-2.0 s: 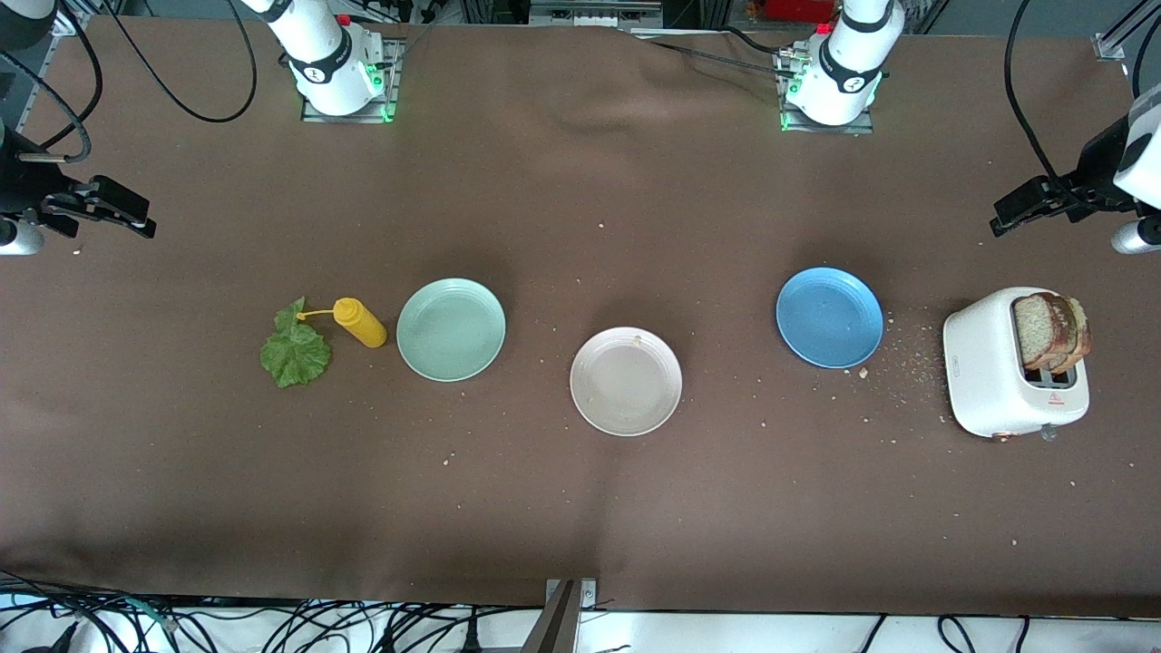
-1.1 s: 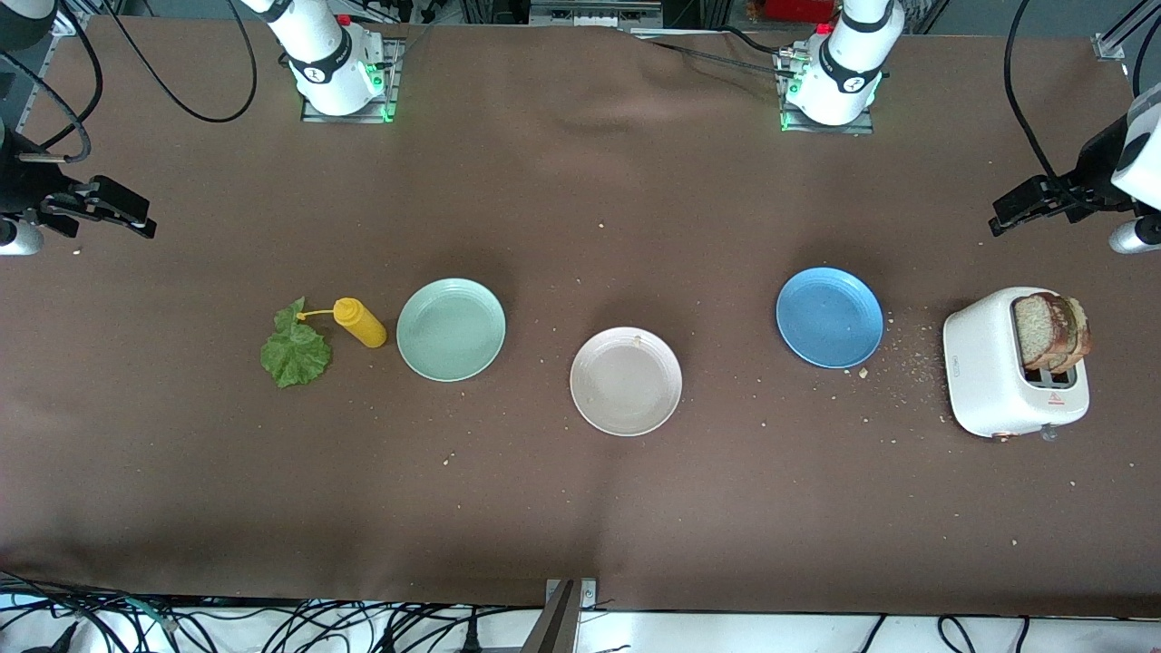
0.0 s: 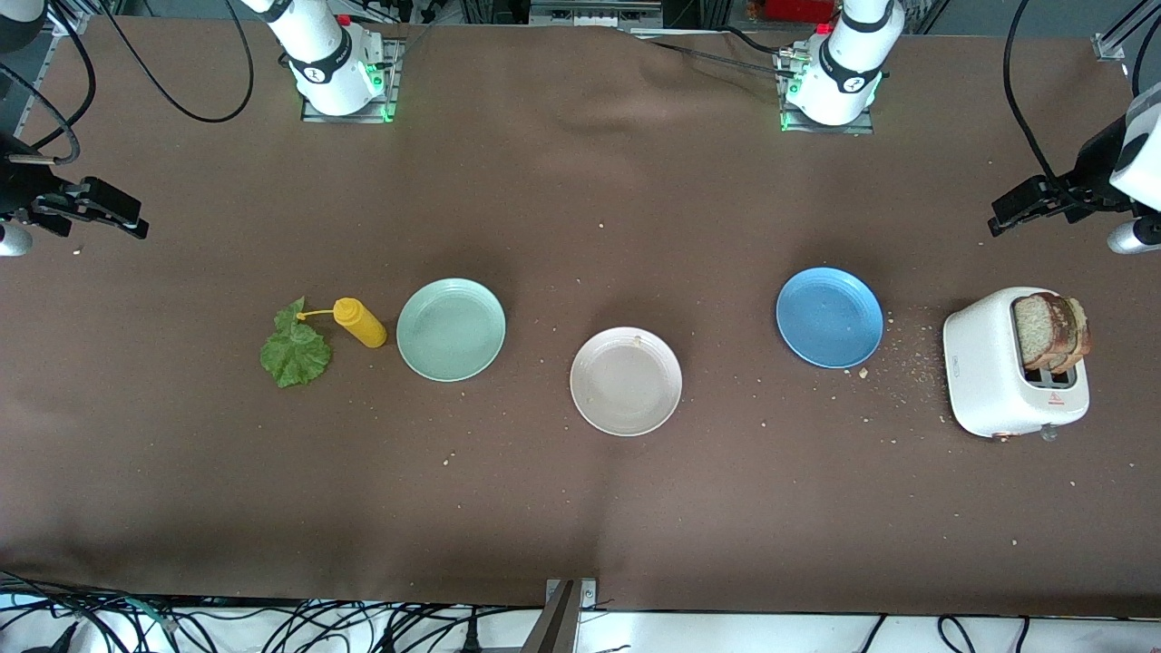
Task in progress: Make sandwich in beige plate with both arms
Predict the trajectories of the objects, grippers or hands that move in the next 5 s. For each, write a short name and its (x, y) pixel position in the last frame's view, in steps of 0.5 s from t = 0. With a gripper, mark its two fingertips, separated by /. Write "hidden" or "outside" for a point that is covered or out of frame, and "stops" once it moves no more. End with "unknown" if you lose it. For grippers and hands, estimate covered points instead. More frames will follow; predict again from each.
robot's left gripper: (992, 229)/(1063, 216) (992, 229)/(1062, 216) (991, 230)/(1061, 218) (985, 233)/(1054, 221) (1002, 255)/(1065, 237) (1023, 264)/(1085, 244) (995, 275)/(1062, 261) (994, 276)/(1061, 261) (1001, 269)/(1069, 262) (1024, 306)/(1092, 301) (1032, 332)/(1095, 327)
robot's right gripper: (70, 230)/(141, 232) (71, 230)/(142, 232) (72, 231)/(144, 232) (73, 231)/(144, 232) (73, 231)/(144, 232) (73, 231)/(144, 232) (73, 231)/(145, 232) (75, 231)/(146, 232) (77, 231)/(149, 232) (86, 232)/(157, 232) (112, 242)/(180, 241)

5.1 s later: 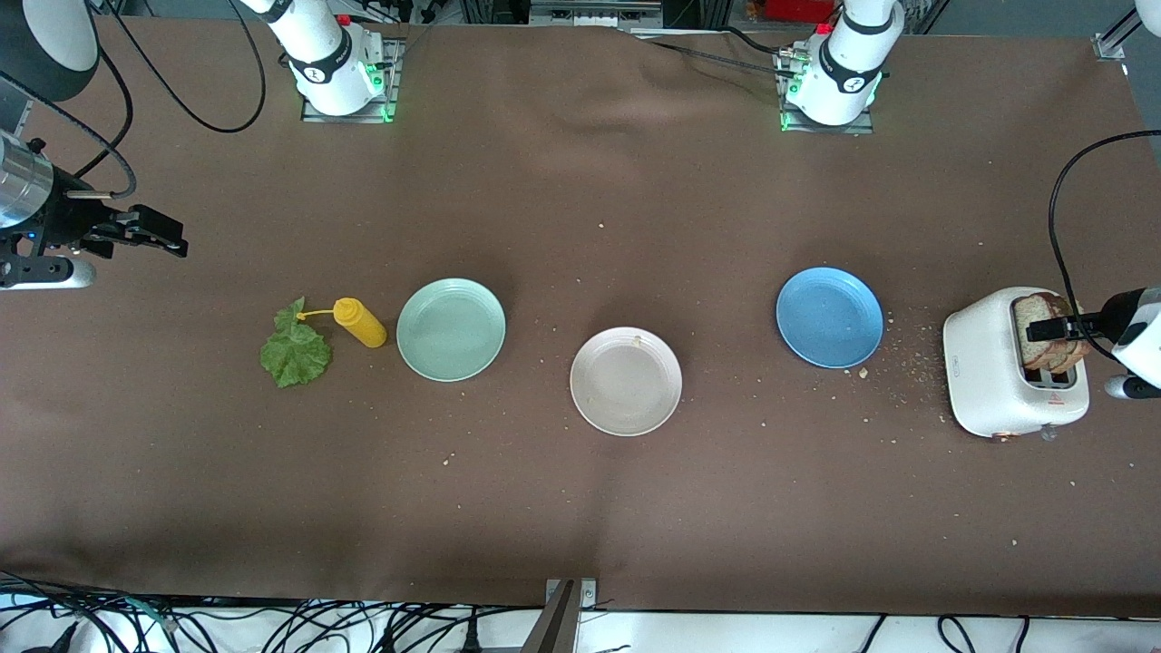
bread slice: (1041, 332) (1041, 332) (1041, 332) (1042, 331) (1033, 319) (971, 300) (817, 318) (660, 342) (625, 358) (636, 365) (640, 368)
yellow mustard bottle: (359, 321) (359, 321) (359, 321) (359, 321) (359, 321) (359, 321) (359, 321) (359, 321) (359, 321) (347, 324) (317, 328)
robot's left gripper: (1030, 334)/(1092, 330) (1013, 340)/(1074, 337) (1007, 341)/(1059, 338) (1033, 334)/(1044, 333) (1077, 323)/(1083, 323) (989, 296)/(994, 297) (770, 304)/(774, 304) (654, 344)/(657, 344) (632, 360)/(637, 360) (629, 365)/(657, 366) (710, 382)/(751, 386)
robot's right gripper: (112, 251)/(181, 250) (124, 270)/(191, 268) (151, 300)/(207, 278) (185, 338)/(215, 293) (232, 345)/(240, 292) (269, 352)/(272, 301) (314, 352)/(316, 304) (357, 350)/(357, 302) (374, 337)/(372, 300) (369, 325)/(369, 315) (334, 325)/(334, 322)

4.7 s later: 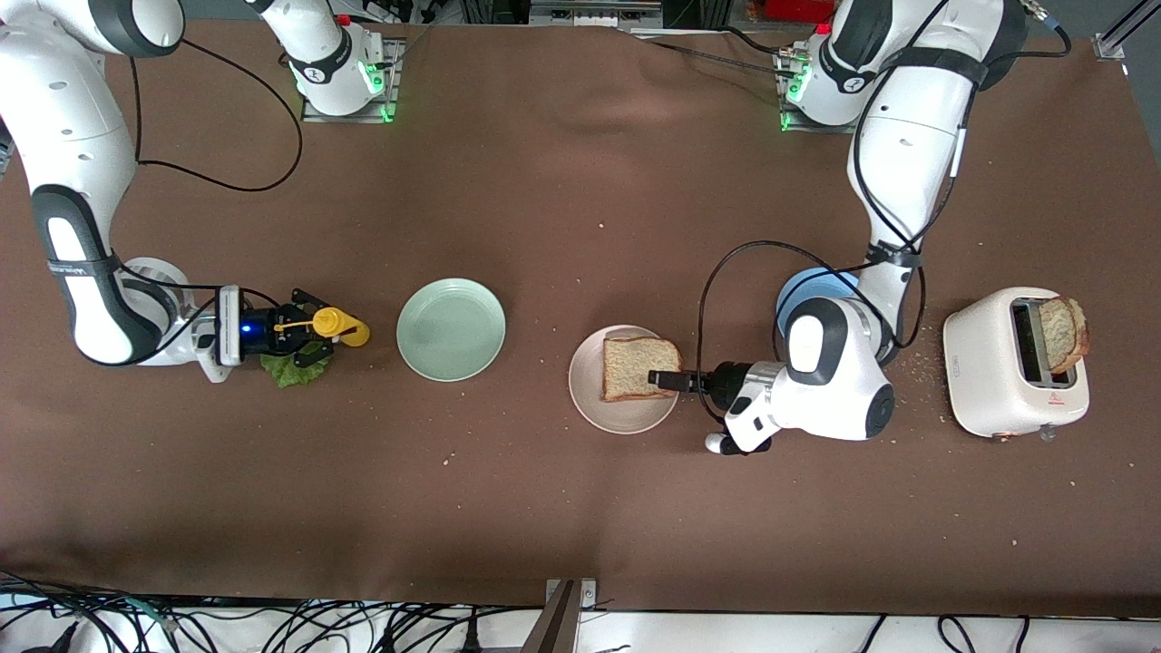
yellow mustard bottle: (339, 326) (305, 328) (335, 343) (414, 343) (486, 341) (522, 332) (527, 330) (511, 340) (482, 353) (451, 362) (413, 340)
robot's left gripper: (648, 375)/(683, 377) (765, 375)/(811, 378) (911, 310)/(977, 313) (956, 306)/(1024, 305) (973, 307)/(1042, 303) (970, 306)/(1039, 303) (969, 306)/(1038, 303) (968, 305)/(1037, 302) (967, 304)/(1036, 301) stops
robot's right gripper: (356, 329)/(356, 319) (325, 326)/(325, 323) (351, 342)/(352, 338) (442, 354)/(443, 351) (497, 349)/(497, 346) (523, 344)/(523, 341) (529, 342)/(529, 340) (512, 352)/(513, 350) (507, 351)/(508, 349) (449, 358)/(450, 354) (392, 337)/(392, 334)

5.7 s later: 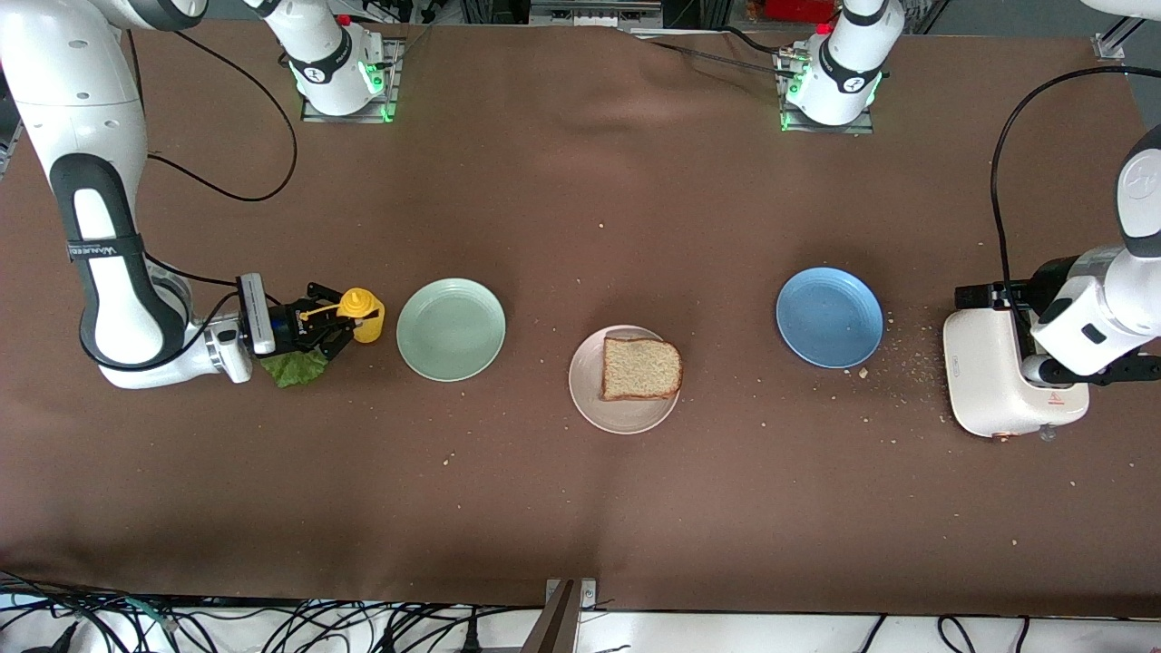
green lettuce leaf: (294, 348) (294, 348) (294, 348) (294, 348) (294, 348) (294, 348) (294, 348) (294, 348) (284, 351) (260, 364) (246, 347)
robot's left gripper: (958, 298)/(1026, 295) (956, 297)/(1024, 295) (956, 297)/(1023, 295) (956, 297)/(1024, 295) (956, 297)/(1024, 295) (958, 297)/(1027, 295) (964, 298)/(1032, 294) (966, 298)/(1035, 294) (967, 298)/(1035, 294) (974, 297)/(1043, 293) (1016, 292)/(1085, 290)
robot's right gripper: (377, 310)/(377, 308) (377, 312)/(377, 309) (381, 325)/(378, 308) (349, 352)/(345, 306) (295, 368)/(294, 318) (226, 385)/(241, 336) (234, 388)/(259, 347) (256, 369)/(280, 336) (264, 355)/(267, 351) (239, 360)/(241, 359) (215, 337)/(217, 335)

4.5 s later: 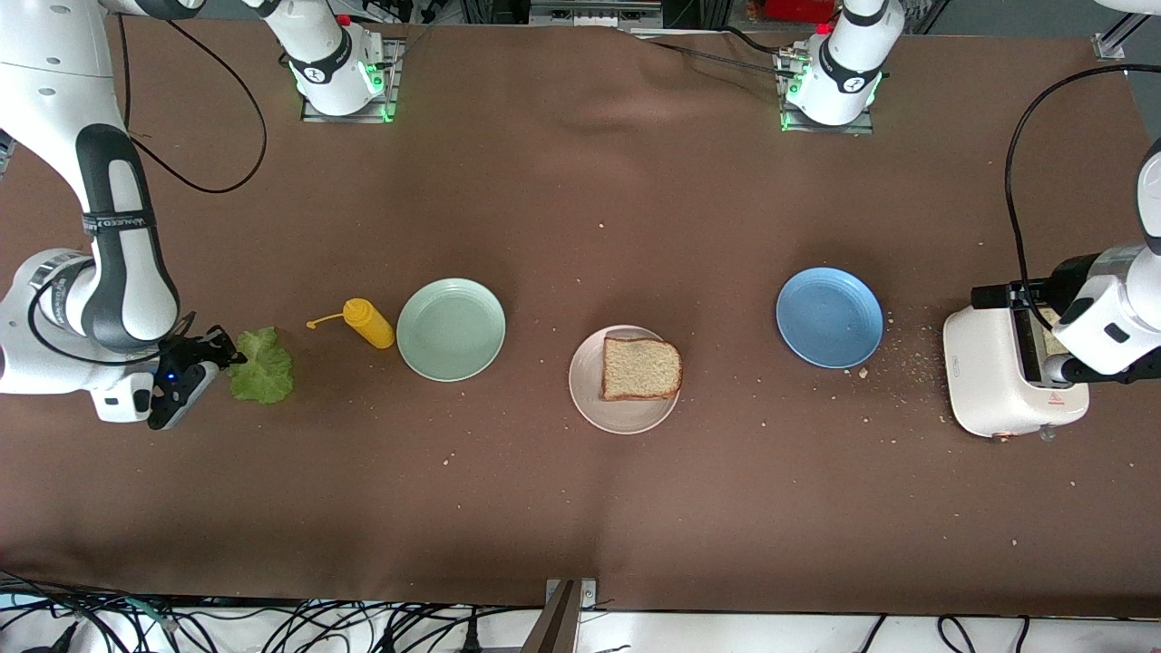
bread slice: (1061, 336) (1061, 336) (1061, 336) (1061, 336) (1059, 333) (1045, 317) (1031, 301) (934, 307) (774, 330) (654, 350) (622, 350)
green lettuce leaf: (259, 365) (247, 346) (302, 318) (439, 324) (549, 360) (587, 367) (624, 374) (639, 376) stops
robot's left gripper: (975, 297)/(1044, 293) (1018, 291)/(1087, 290) (1078, 300)/(1146, 303) (1047, 334)/(1107, 337) (1040, 322)/(1074, 324) (1068, 311)/(1075, 312) (1093, 277)/(1100, 278) (942, 263)/(947, 264) (780, 298)/(783, 299) (664, 331)/(667, 331) (631, 330)/(634, 330)
robot's right gripper: (237, 360)/(239, 358) (216, 335)/(218, 334) (284, 302)/(286, 301) (430, 302)/(432, 302) (555, 348)/(557, 349) (631, 359)/(632, 361) (638, 374)/(640, 375) (626, 356)/(639, 366) (554, 322)/(595, 350) (427, 328)/(480, 348) (340, 339)/(398, 352)

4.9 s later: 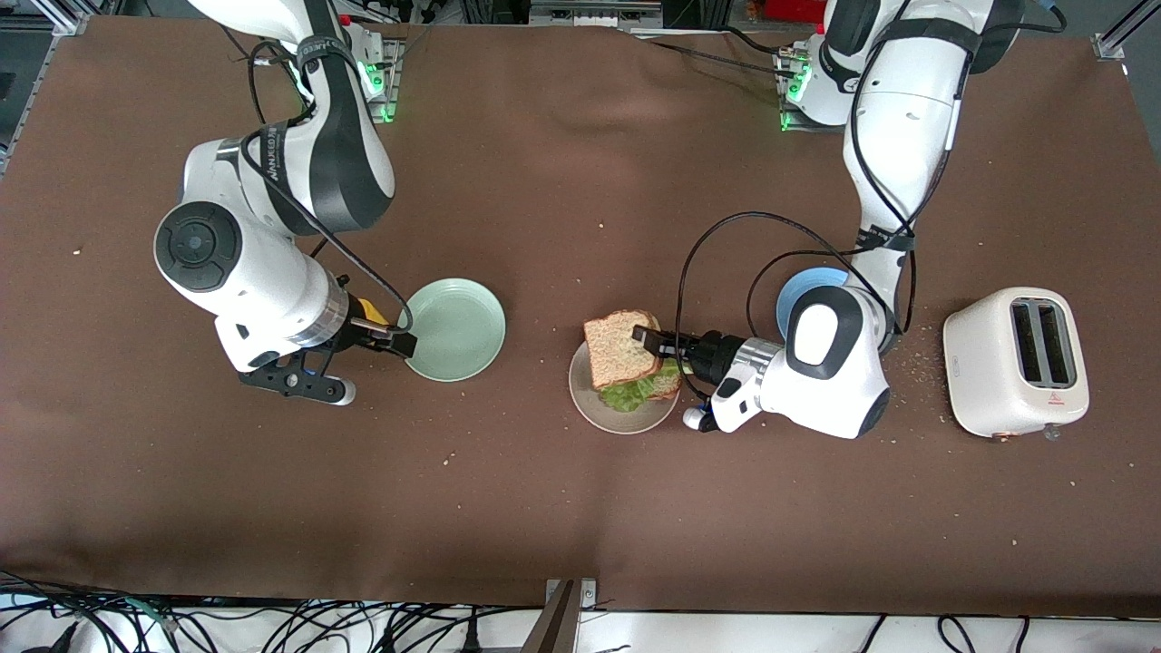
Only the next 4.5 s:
robot's left gripper: (632, 330)/(636, 330) (628, 338)/(631, 338) (635, 344)/(663, 344) (712, 368)/(756, 365) (877, 340)/(934, 333) (957, 303)/(1025, 294) (994, 277)/(1064, 269) (1003, 237)/(1076, 232) (985, 245)/(1058, 244) (982, 246)/(1054, 244)
robot's right gripper: (343, 338)/(402, 351) (287, 338)/(352, 345) (176, 300)/(241, 309) (148, 249)/(217, 255) stops

